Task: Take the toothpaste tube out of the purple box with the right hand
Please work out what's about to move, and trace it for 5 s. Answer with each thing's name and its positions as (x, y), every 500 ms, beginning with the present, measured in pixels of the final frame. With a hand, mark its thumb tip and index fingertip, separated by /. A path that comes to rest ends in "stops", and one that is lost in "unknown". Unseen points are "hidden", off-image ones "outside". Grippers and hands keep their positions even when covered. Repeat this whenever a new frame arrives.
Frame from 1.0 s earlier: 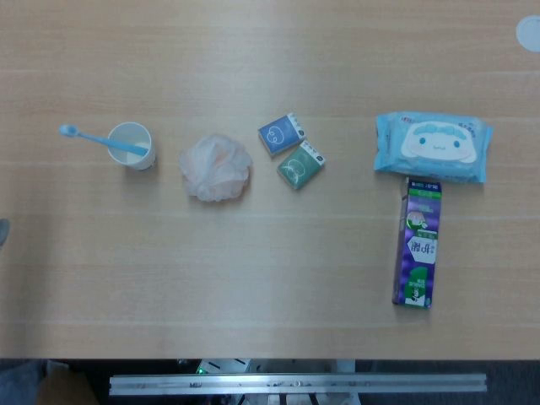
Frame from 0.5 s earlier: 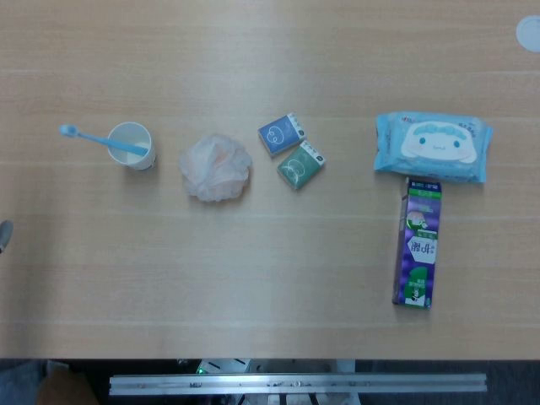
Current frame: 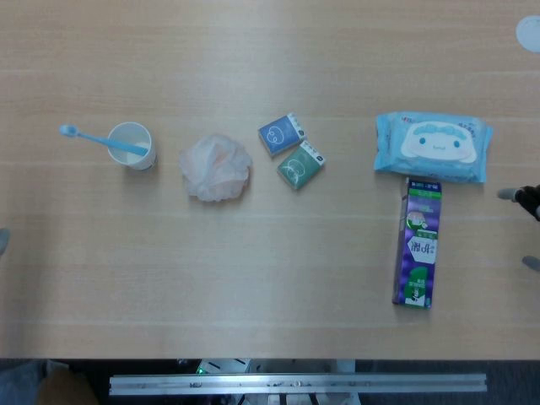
purple toothpaste box: (418, 244) (418, 244) (410, 243) (405, 243) (405, 243) (416, 230) (422, 219) (423, 217) (423, 217) (417, 212) (396, 183)
right robot hand: (525, 260)/(500, 194) (484, 260)/(450, 204) (443, 253)/(409, 200) (418, 268)/(375, 217) (422, 323)/(369, 277) (454, 306)/(405, 258) (473, 266)/(435, 212) (468, 246)/(437, 189) (451, 241)/(421, 194) (445, 233)/(423, 189) (430, 206)/(402, 161)

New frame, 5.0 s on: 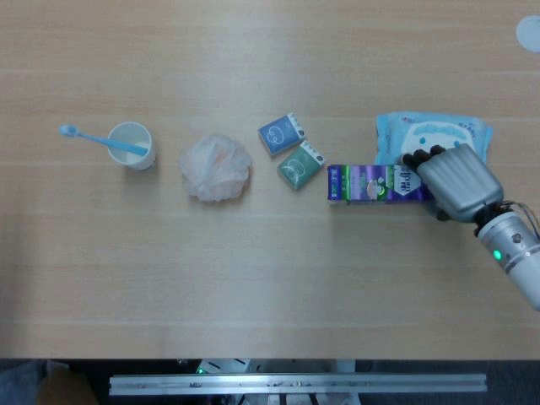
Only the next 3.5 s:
purple toothpaste box: (396, 183) (388, 156) (387, 141) (393, 141) (410, 169) (432, 208) (428, 218) (428, 218)
green pocket tissue pack: (301, 165) (301, 165) (299, 164) (287, 163) (282, 162) stops
right robot hand: (430, 206)/(402, 161) (420, 173)/(388, 139) (410, 158)/(380, 126) (424, 157)/(394, 122) (447, 187)/(417, 147) (472, 227)/(441, 182) (485, 227)/(450, 170) (526, 195)/(510, 147)

